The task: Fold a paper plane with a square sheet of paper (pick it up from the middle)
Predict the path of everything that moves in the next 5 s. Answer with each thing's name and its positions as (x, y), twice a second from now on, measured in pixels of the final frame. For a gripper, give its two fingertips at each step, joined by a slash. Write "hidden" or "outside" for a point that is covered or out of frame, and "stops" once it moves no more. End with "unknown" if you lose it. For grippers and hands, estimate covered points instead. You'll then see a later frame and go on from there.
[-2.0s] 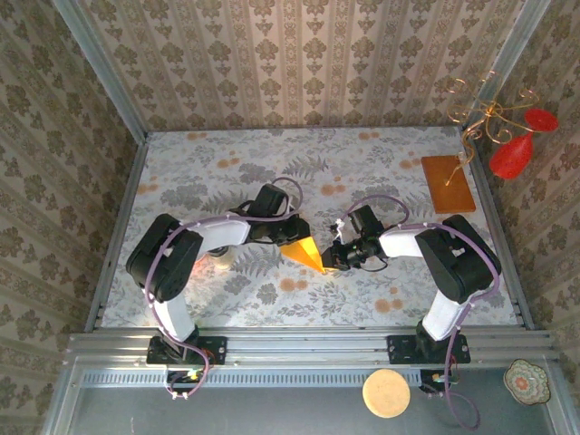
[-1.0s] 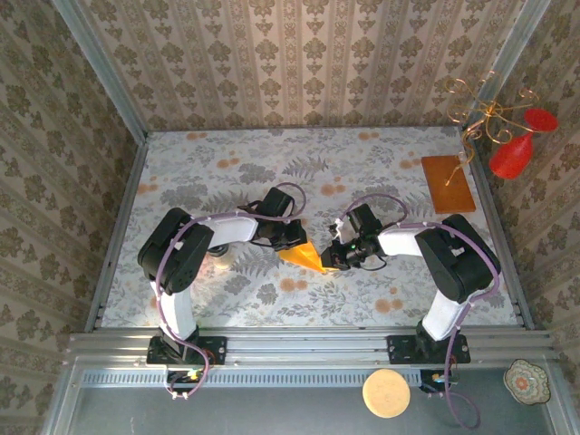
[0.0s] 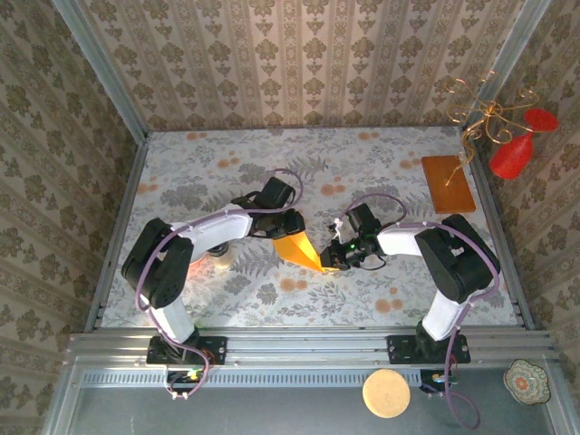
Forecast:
robot's left gripper: (292, 229)/(301, 227) (283, 235)/(296, 232) (285, 233)/(303, 229) (284, 237)/(301, 234) (283, 233)/(300, 229) (293, 241)/(301, 240) (296, 240)/(302, 239) (291, 245)/(297, 244) stops
robot's right gripper: (321, 264)/(324, 265) (321, 265)/(324, 265) (321, 265)/(324, 265) (321, 265)/(324, 265) (321, 265)/(324, 265) (321, 265)/(324, 265) (321, 265)/(324, 265) (321, 265)/(324, 265) (320, 262)/(327, 263) (317, 247)/(323, 248) (307, 248)/(312, 248)

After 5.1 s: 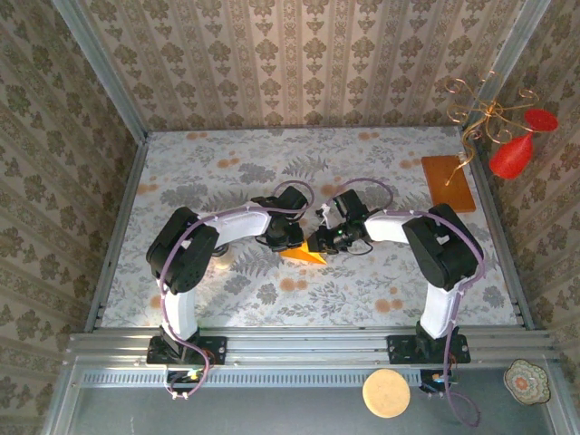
robot's left gripper: (290, 246)/(295, 245) (286, 241)/(292, 240) (283, 250)/(288, 249) (289, 242)/(293, 240) (291, 238)/(296, 237) (297, 238)/(307, 236) (293, 240)/(301, 239) (293, 240)/(301, 239) (293, 240)/(302, 239) (293, 240)/(303, 238) (293, 234)/(303, 232)
robot's right gripper: (307, 249)/(311, 250) (307, 253)/(309, 254) (309, 254)/(311, 254) (313, 253)/(315, 254) (313, 253)/(315, 254) (313, 253)/(315, 254) (312, 251)/(317, 253) (317, 255)/(321, 256) (318, 259)/(320, 259) stops

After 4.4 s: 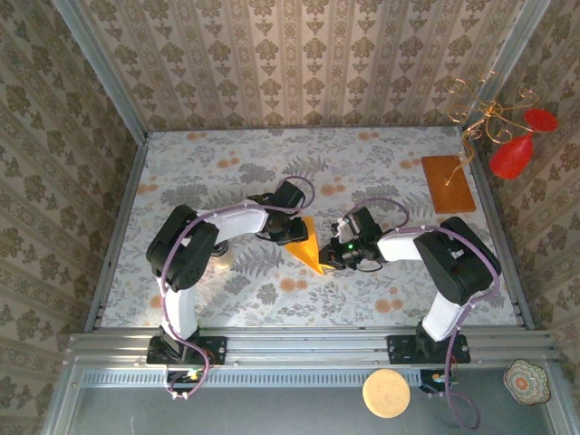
robot's left gripper: (293, 240)/(303, 238) (292, 237)/(303, 236) (305, 234)/(308, 233) (307, 240)/(308, 240) (305, 242)/(306, 242) stops

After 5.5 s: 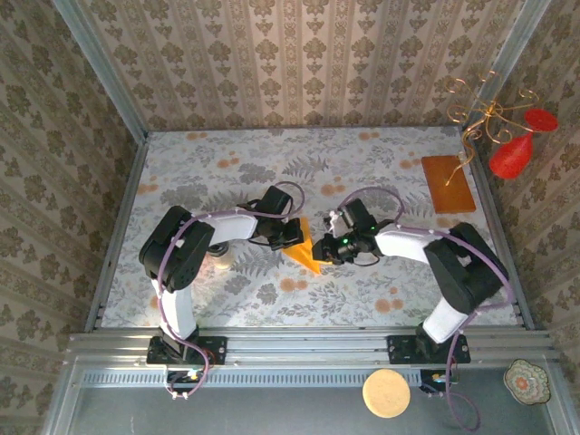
robot's left gripper: (300, 242)/(301, 241) (301, 241)/(301, 241) (301, 241)/(302, 241) (302, 241)/(302, 241) (302, 241)/(303, 241) (303, 241)/(303, 241) (302, 241)/(303, 240) (291, 229)/(294, 228) (271, 206)/(274, 205) (272, 202)/(283, 198) (277, 232)/(289, 226)
robot's right gripper: (312, 257)/(317, 259) (307, 249)/(308, 249) (309, 256)/(310, 256) (313, 264)/(314, 264) (320, 274)/(323, 275) (309, 252)/(310, 252) (312, 261)/(312, 261) (312, 262)/(313, 262) (311, 260)/(311, 260) (318, 233)/(326, 236) (310, 235)/(316, 237)

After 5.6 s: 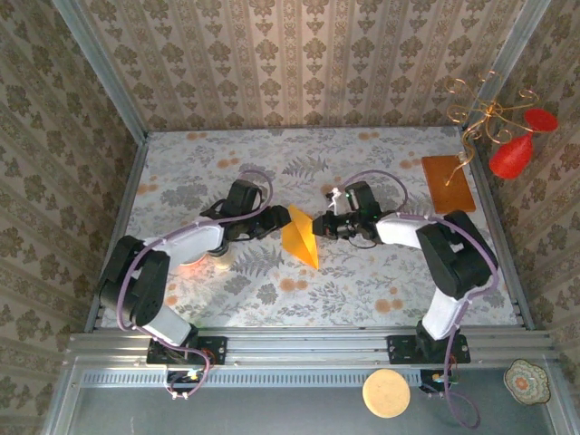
orange folded paper: (300, 235) (303, 221) (305, 208) (308, 195) (289, 190) (289, 203) (295, 214) (295, 215) (293, 216) (296, 219) (315, 227)
robot's left gripper: (277, 226)/(289, 219) (300, 211)/(311, 205) (311, 203)/(314, 201) (312, 203)/(312, 202) (288, 189)/(289, 190) (289, 215)/(290, 216) (298, 223)/(308, 230) (314, 232)/(329, 235) (276, 218)/(290, 215) (277, 220)/(289, 217) (300, 236)/(311, 230)
robot's right gripper: (311, 229)/(311, 229) (317, 199)/(317, 199) (318, 194)/(318, 194) (326, 189)/(329, 195) (365, 198)/(376, 204) (383, 213)/(396, 221) (385, 214)/(398, 223) (386, 212)/(400, 222) (365, 218)/(378, 228) (343, 226)/(357, 235) (326, 238)/(336, 247)

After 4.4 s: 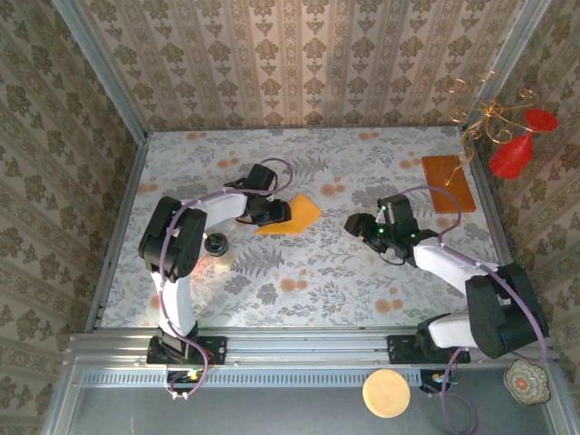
orange folded paper: (292, 217) (314, 227) (315, 227) (316, 227) (316, 227) (316, 227) (317, 227) (323, 227) (329, 226) stops
robot's left gripper: (275, 220)/(288, 218) (297, 233)/(308, 228) (301, 236)/(311, 229) (301, 236)/(311, 229) (301, 236)/(311, 229) (301, 236)/(311, 229) (301, 236)/(311, 229) (294, 229)/(308, 224) (305, 233)/(320, 243) (313, 237)/(322, 248) (319, 237)/(323, 244)
robot's right gripper: (348, 224)/(362, 234) (328, 235)/(339, 245) (324, 243)/(330, 249) (324, 239)/(329, 243) (324, 232)/(328, 236) (328, 236)/(333, 241) (327, 233)/(329, 235) (334, 233)/(334, 234) (338, 231)/(339, 232) stops

